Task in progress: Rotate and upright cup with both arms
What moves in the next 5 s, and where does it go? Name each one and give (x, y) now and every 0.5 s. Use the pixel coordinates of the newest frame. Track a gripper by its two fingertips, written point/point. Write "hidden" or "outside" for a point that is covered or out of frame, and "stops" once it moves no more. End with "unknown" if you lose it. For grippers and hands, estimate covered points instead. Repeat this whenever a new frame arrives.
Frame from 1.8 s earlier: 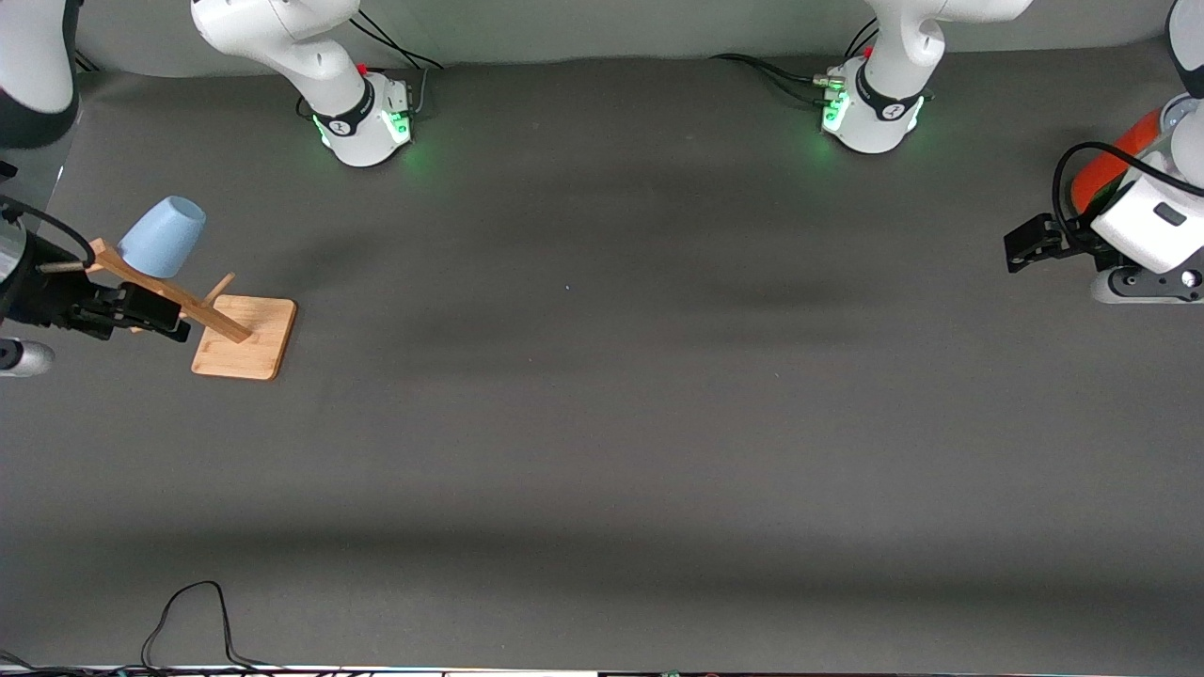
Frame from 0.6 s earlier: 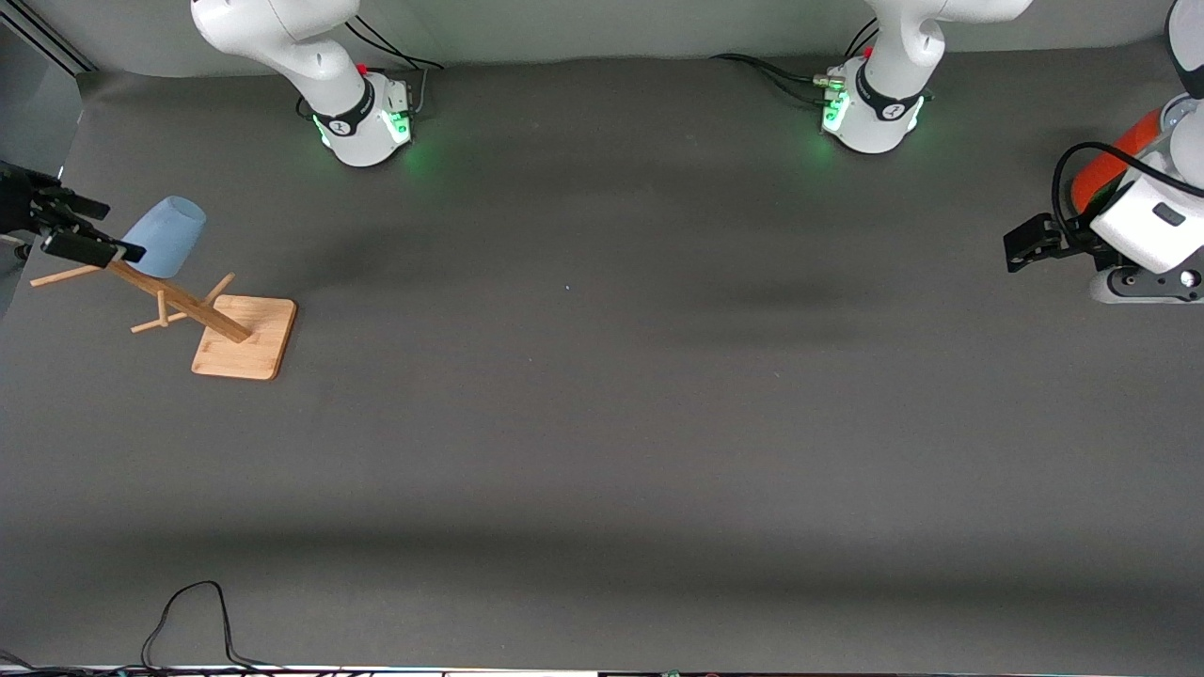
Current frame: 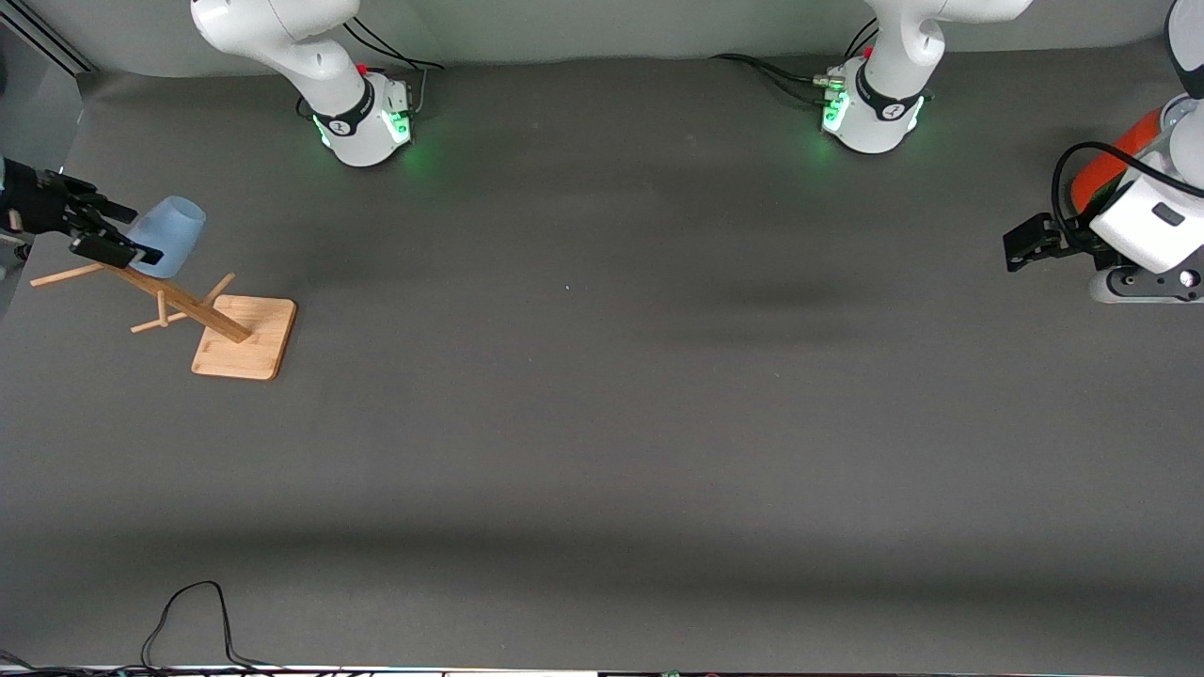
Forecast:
light blue cup: (164, 237) (167, 237) (166, 235) (166, 226) (188, 221) (302, 245) (416, 269) (512, 290) (562, 304) (612, 319) (621, 329)
robot's left gripper: (1012, 265)/(1094, 264) (1012, 265)/(1094, 264) (1011, 265)/(1093, 264) (1011, 265)/(1093, 264) (1011, 265)/(1092, 264) (1008, 265)/(1090, 264) (996, 275)/(1076, 275) (992, 276)/(1072, 277) (990, 276)/(1071, 277) (986, 276)/(1067, 278) (971, 279)/(1050, 282)
robot's right gripper: (137, 219)/(161, 257) (147, 217)/(169, 255) (143, 215)/(164, 251) (148, 218)/(165, 248) (150, 198)/(167, 231) (207, 196)/(223, 234) (360, 242)/(377, 283) (511, 277)/(523, 319) (579, 292)/(589, 330) (590, 297)/(600, 340) (560, 301)/(578, 347)

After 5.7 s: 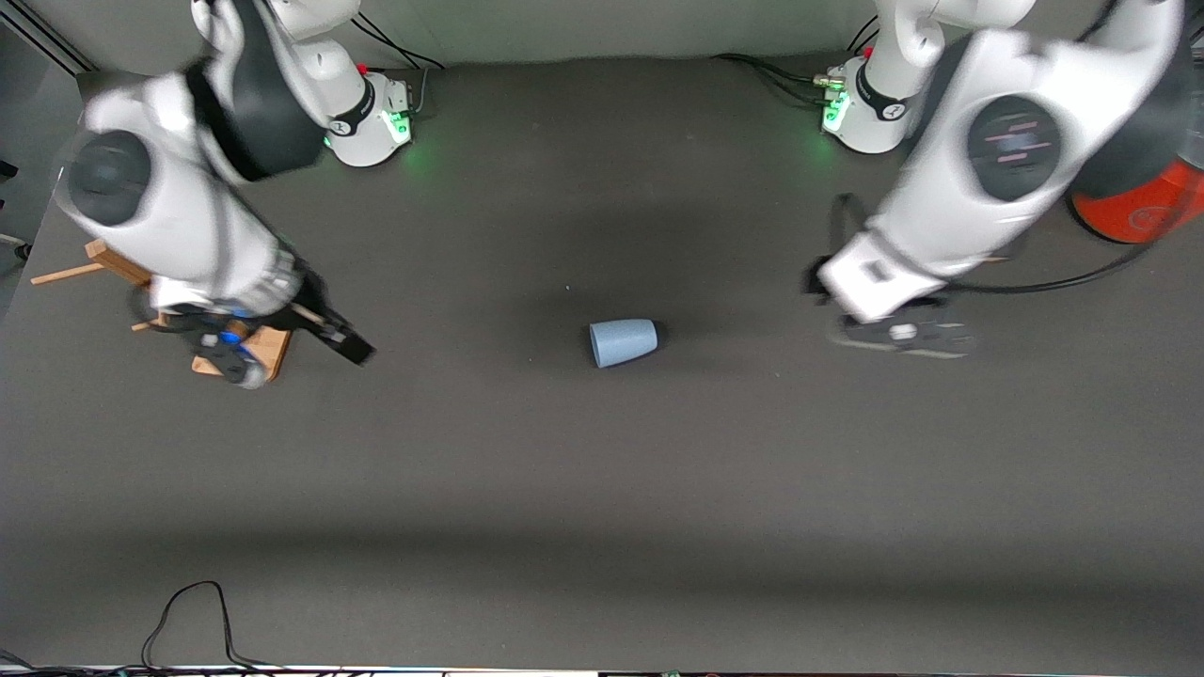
robot's left gripper: (830, 298)/(903, 306) (647, 330)/(712, 336) (555, 364)/(610, 371) (560, 335)/(604, 355) (594, 341)/(623, 370) (607, 340)/(627, 367) (620, 356)/(622, 359) (651, 372)/(653, 374) (706, 381)/(710, 383) (658, 359)/(662, 361) (646, 353)/(649, 355)
robot's right gripper: (323, 315)/(367, 354) (186, 291)/(247, 309) (130, 273)/(194, 279) (124, 260)/(190, 266) stops

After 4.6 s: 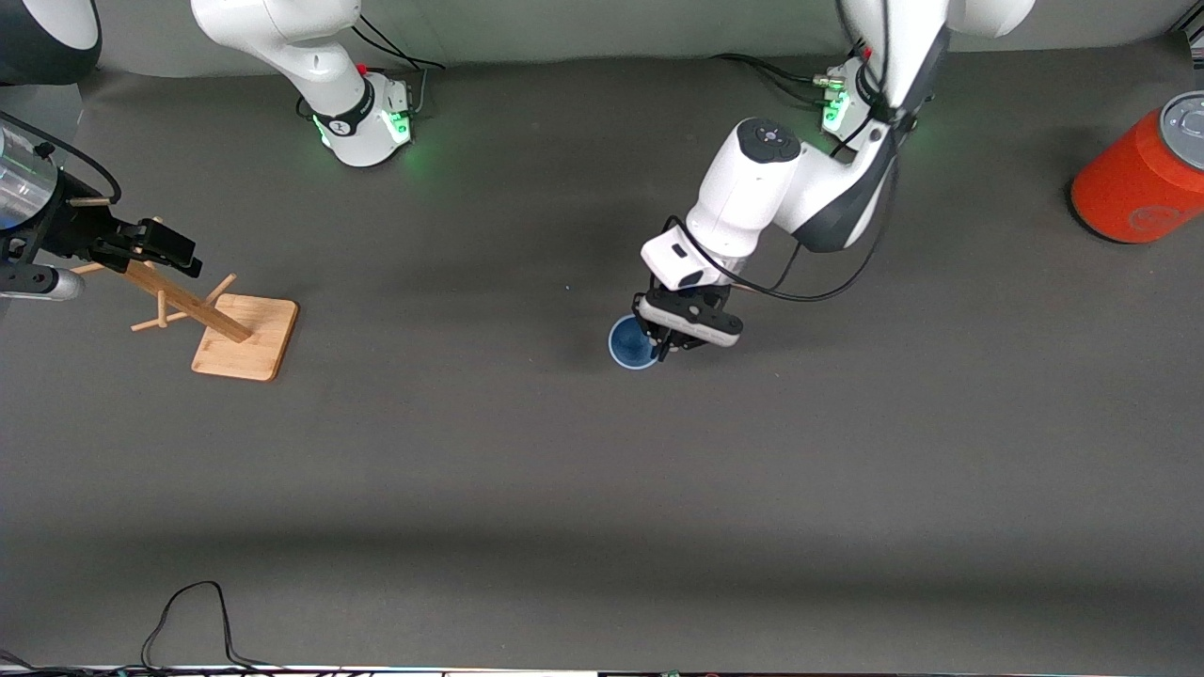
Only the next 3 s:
robot's left gripper: (653, 356)/(657, 357) (646, 357)/(649, 358) (637, 365)/(641, 367) (623, 356)/(662, 373) (627, 335)/(681, 354) (725, 321)/(792, 336) (871, 303)/(947, 308)
robot's right gripper: (129, 265)/(195, 270) (130, 264)/(195, 269) (121, 254)/(187, 258) (118, 249)/(184, 253) (102, 251)/(168, 256) (117, 258)/(181, 259) (118, 259)/(182, 260)

